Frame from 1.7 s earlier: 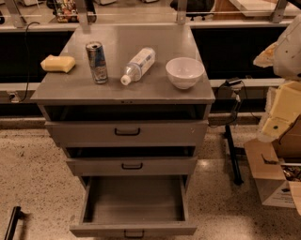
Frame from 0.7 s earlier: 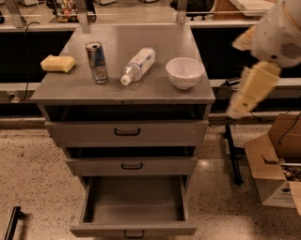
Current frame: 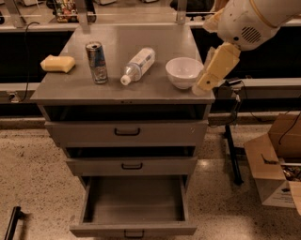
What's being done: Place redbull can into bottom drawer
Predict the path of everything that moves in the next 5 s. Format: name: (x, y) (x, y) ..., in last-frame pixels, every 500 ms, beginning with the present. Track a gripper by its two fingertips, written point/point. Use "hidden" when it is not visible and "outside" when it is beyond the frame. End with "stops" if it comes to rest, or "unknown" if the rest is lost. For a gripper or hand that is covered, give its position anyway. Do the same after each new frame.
robot gripper with yellow fingers: (197, 92)/(204, 27) (172, 91)/(177, 35) (149, 89)/(157, 36) (129, 88)/(144, 36) (115, 94)/(137, 41) (111, 91)/(136, 39) (107, 88)/(134, 37) (94, 79)/(127, 32) (87, 72)/(120, 30) (82, 68)/(116, 31) (82, 65)/(113, 34)

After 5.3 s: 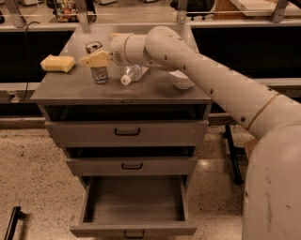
redbull can: (97, 63) (97, 63) (97, 62) (103, 59) (110, 56) (103, 60) (100, 65) (107, 86) (119, 122) (118, 130) (119, 141)
robot gripper with yellow fingers: (80, 61)/(110, 36) (84, 54)/(99, 39) (83, 54)/(97, 41) (90, 53)/(103, 37) (97, 52)/(109, 32) (90, 57)/(100, 33) (88, 63)/(96, 38) (96, 85)/(104, 62) (107, 119)/(114, 99) (106, 128)/(113, 109) (108, 139)/(114, 121)

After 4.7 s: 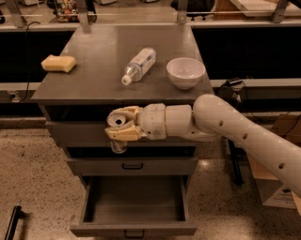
redbull can: (118, 133) (120, 145) (123, 156) (128, 164) (130, 175) (130, 182) (129, 185) (127, 188) (127, 193) (128, 196) (127, 198)
robot gripper with yellow fingers: (105, 130)/(112, 112) (109, 143)/(114, 125) (112, 157)/(117, 139) (118, 164)/(122, 147) (121, 176)/(125, 160) (123, 184)/(126, 169) (121, 187)/(124, 172) (120, 191)/(122, 176) (121, 196)/(123, 182) (122, 201)/(123, 187) (121, 203)/(122, 188)

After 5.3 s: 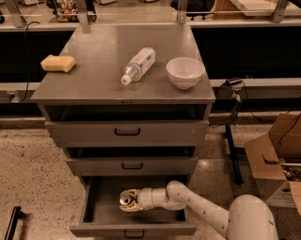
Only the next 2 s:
redbull can: (126, 203) (126, 206) (125, 208) (125, 209) (124, 210)
robot gripper with yellow fingers: (120, 207)/(121, 194) (120, 210)/(122, 198) (119, 212)/(121, 199) (119, 216)/(121, 198) (121, 226)/(124, 191)

